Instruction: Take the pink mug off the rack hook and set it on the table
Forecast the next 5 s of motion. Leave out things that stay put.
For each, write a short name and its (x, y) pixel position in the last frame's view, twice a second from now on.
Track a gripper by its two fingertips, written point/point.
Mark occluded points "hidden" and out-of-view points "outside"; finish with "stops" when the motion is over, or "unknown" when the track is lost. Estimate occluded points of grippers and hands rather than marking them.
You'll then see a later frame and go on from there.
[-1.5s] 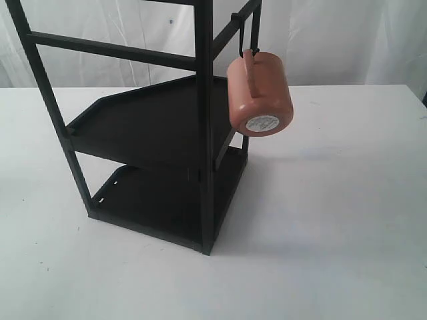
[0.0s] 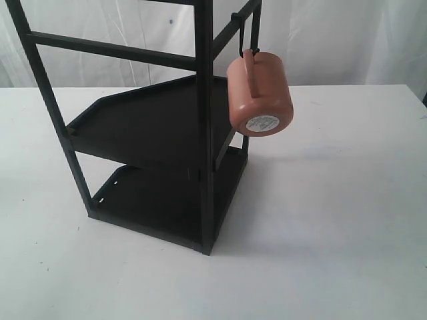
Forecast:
pink mug: (260, 94) (260, 94) (260, 94) (260, 94) (260, 94) (261, 94) (267, 89) (285, 72) (302, 98) (324, 95) (346, 69)
robot's right gripper: outside outside (355, 108)/(392, 83) (264, 77)/(294, 50) (236, 86)/(262, 64) (229, 90)/(254, 71) (238, 80)/(243, 77) (254, 60)/(260, 55) (275, 120)/(280, 114) (293, 106)/(299, 101) (310, 78)/(316, 73)

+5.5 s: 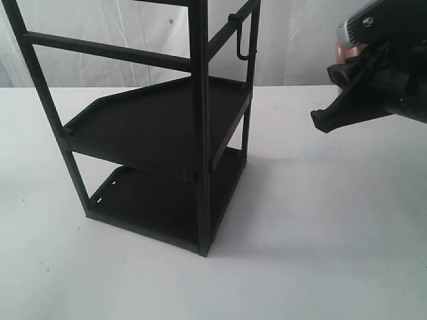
pink mug: (368, 65) (364, 78) (348, 110) (312, 149) (292, 162) (283, 161) (283, 167) (290, 169) (286, 172) stops
robot's right gripper: (329, 73)/(336, 68) (328, 83)/(335, 79) (311, 116)/(318, 112) (283, 154)/(289, 150) (266, 169)/(272, 165) (254, 163)/(259, 159) (253, 176)/(257, 173) (249, 182)/(252, 179) (246, 189)/(250, 185) (245, 196)/(252, 189) (241, 203)/(256, 188)

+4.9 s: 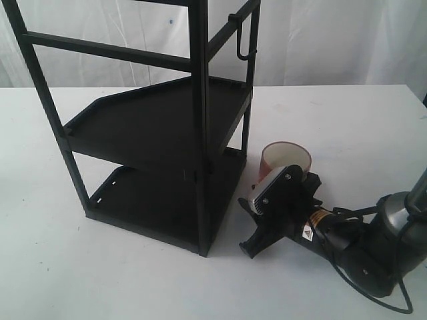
pink mug: (284, 173) (285, 172) (288, 171) (292, 173) (298, 170) stops
robot's right gripper: (242, 202)/(255, 189) (240, 205)/(257, 187) (237, 208)/(260, 185) (246, 213)/(269, 191) (253, 207)/(278, 185) (258, 208)/(284, 188) (284, 219)/(314, 201) (300, 199)/(335, 186) (324, 138)/(367, 128) (399, 134)/(419, 128) outside

